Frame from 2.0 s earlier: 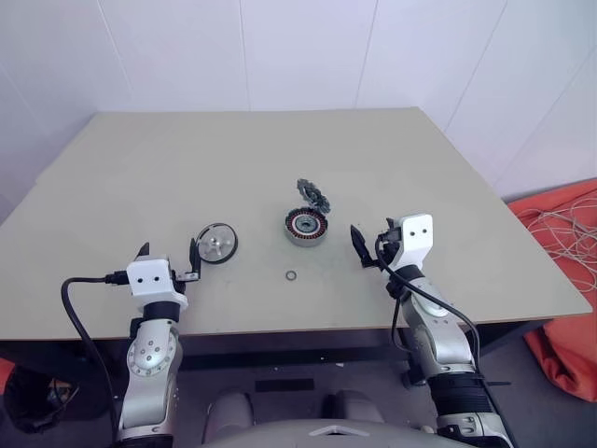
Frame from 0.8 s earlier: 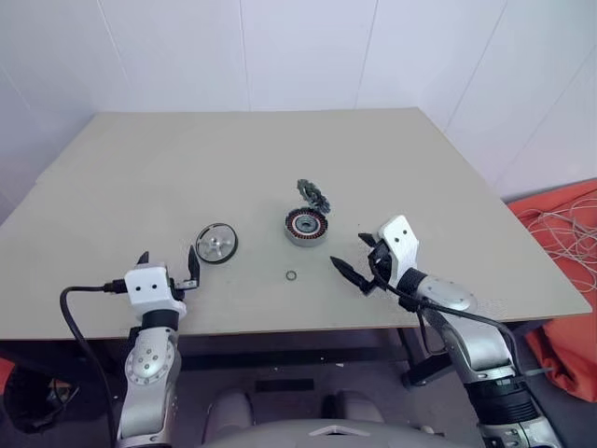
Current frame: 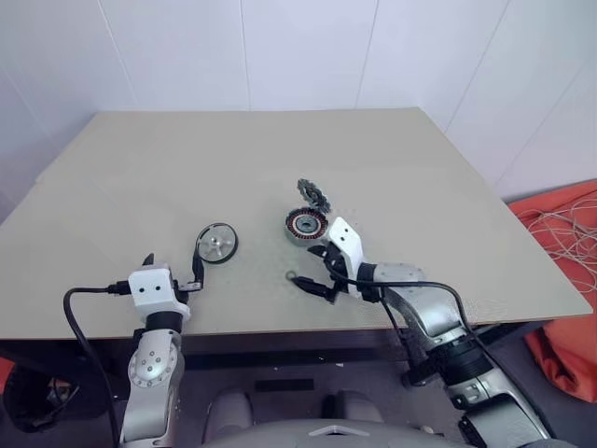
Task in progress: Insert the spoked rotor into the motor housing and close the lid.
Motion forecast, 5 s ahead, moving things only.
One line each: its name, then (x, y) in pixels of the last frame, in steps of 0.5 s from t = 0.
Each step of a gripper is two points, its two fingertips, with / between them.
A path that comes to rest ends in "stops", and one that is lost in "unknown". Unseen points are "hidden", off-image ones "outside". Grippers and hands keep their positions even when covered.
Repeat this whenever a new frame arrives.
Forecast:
small metal ring: (291, 275) (291, 275) (292, 275) (294, 274) (279, 225) (291, 221) (302, 222) stops
right gripper: (290, 279)/(307, 249) (276, 287)/(291, 256) (284, 280)/(293, 262) (292, 273)/(295, 269) (276, 227)/(280, 221) (288, 224)/(292, 218) (299, 224)/(303, 219) stops

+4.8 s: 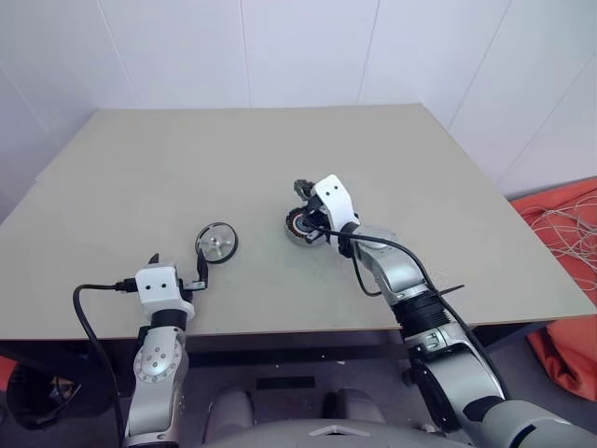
left gripper: (158, 253)/(201, 249) (158, 252)/(201, 247) (159, 251)/(201, 246) (159, 251)/(202, 246) (160, 250)/(203, 246) (164, 251)/(207, 251) (178, 254)/(214, 251) (203, 251)/(215, 239) (215, 245)/(220, 237) (218, 241)/(219, 231) (210, 239)/(210, 223)
right gripper: (302, 221)/(306, 217) (302, 222)/(306, 217) (302, 222)/(306, 217) (302, 223)/(306, 218) (302, 225)/(305, 220) (303, 229)/(305, 224) (305, 233)/(307, 228) stops

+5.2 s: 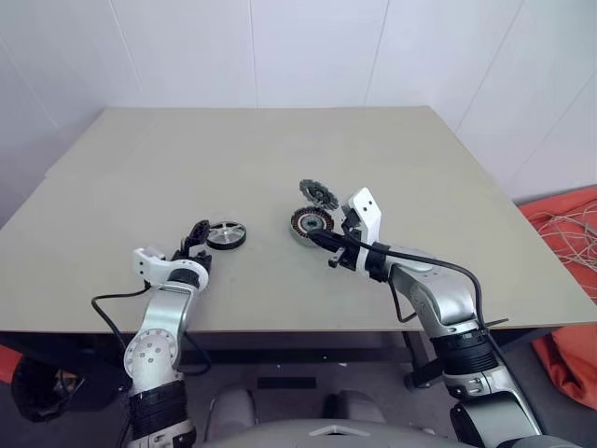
spoked rotor: (225, 235) (230, 235) (233, 237) (238, 237) (265, 220) (300, 213) (319, 221) (321, 220) (321, 221) (322, 225) (322, 228)
grey motor lid: (319, 194) (322, 195) (325, 195) (326, 195) (326, 195) (326, 195) (326, 195) (326, 195) (327, 196) (331, 200) (334, 201)
left gripper: (208, 238)/(207, 220) (214, 238)/(217, 219) (222, 245)/(223, 240) (226, 245)/(227, 240) (251, 229)/(253, 222) (285, 219)/(286, 212) (304, 223)/(306, 216) (306, 222)/(308, 216) (305, 221)/(308, 213) (301, 218)/(309, 199) (292, 221)/(302, 199)
right gripper: (306, 234)/(308, 231) (305, 233)/(307, 231) (303, 228)/(306, 224) (303, 231)/(306, 227) (308, 237)/(310, 234) (324, 257)/(326, 254) (327, 256)/(329, 253) (325, 252)/(327, 250) (323, 250)/(325, 247) (322, 248)/(325, 245) (320, 245)/(323, 241)

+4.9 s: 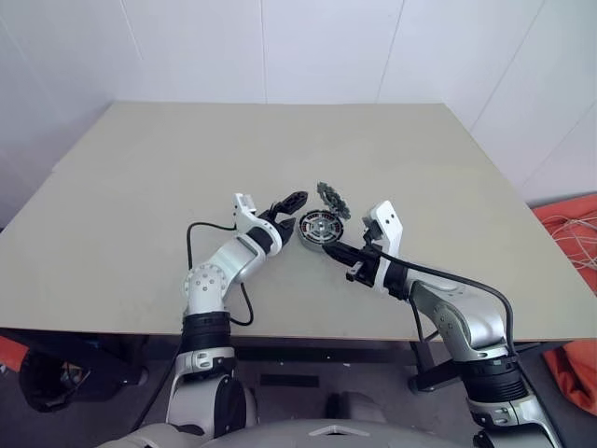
grey motor lid: (334, 201) (332, 201) (331, 201) (325, 201) (321, 200) (321, 200) (322, 200) (323, 200) (323, 200) (323, 200) (329, 204)
left gripper: (296, 217)/(307, 193) (275, 235)/(282, 220) (255, 252)/(257, 247) (267, 264)/(268, 261) (272, 266)/(273, 263) (275, 265)/(276, 262) (275, 263)/(276, 260) stops
right gripper: (322, 247)/(325, 244) (314, 237)/(317, 233) (306, 227)/(309, 222) (309, 221)/(312, 217) (302, 225)/(306, 220) (290, 222)/(296, 211) (295, 257)/(304, 225) (305, 253)/(311, 218) (323, 258)/(317, 222) (327, 259)/(320, 222) (328, 259)/(321, 222)

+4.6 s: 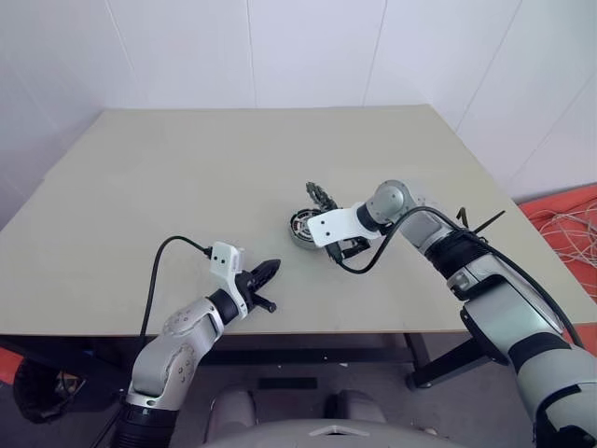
spoked rotor: (312, 226) (315, 230) (319, 234) (328, 239) (321, 245) (315, 252) (313, 255) stops
round motor housing: (312, 230) (315, 234) (319, 238) (328, 243) (321, 250) (315, 257) stops
grey motor lid: (323, 200) (331, 205) (339, 210) (352, 213) hidden hidden hidden (331, 232) (331, 232) (327, 234) (318, 240)
right gripper: (327, 259)/(320, 221) (328, 259)/(322, 222) (328, 259)/(324, 222) (330, 261)/(328, 225) (314, 269)/(316, 231) (298, 276)/(304, 238) (277, 266)/(284, 227) (244, 233)/(252, 196) (298, 174)/(302, 170) (347, 224)/(350, 219) (321, 231)/(323, 227)

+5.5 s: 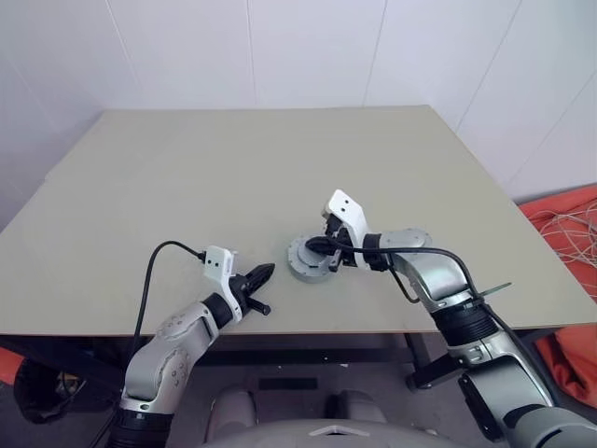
left gripper: (274, 266)/(275, 263) (273, 266)/(274, 263) (273, 265)/(274, 262) (272, 264)/(273, 261) (271, 263)/(271, 260) (271, 264)/(271, 261) (271, 264)/(272, 261) (271, 264)/(272, 261) (274, 260)/(275, 257) (285, 241)/(286, 238) (300, 249)/(301, 246)
right gripper: (305, 245)/(307, 242) (306, 224)/(309, 217) (305, 252)/(315, 220) (298, 260)/(303, 227) (304, 269)/(309, 235) stops

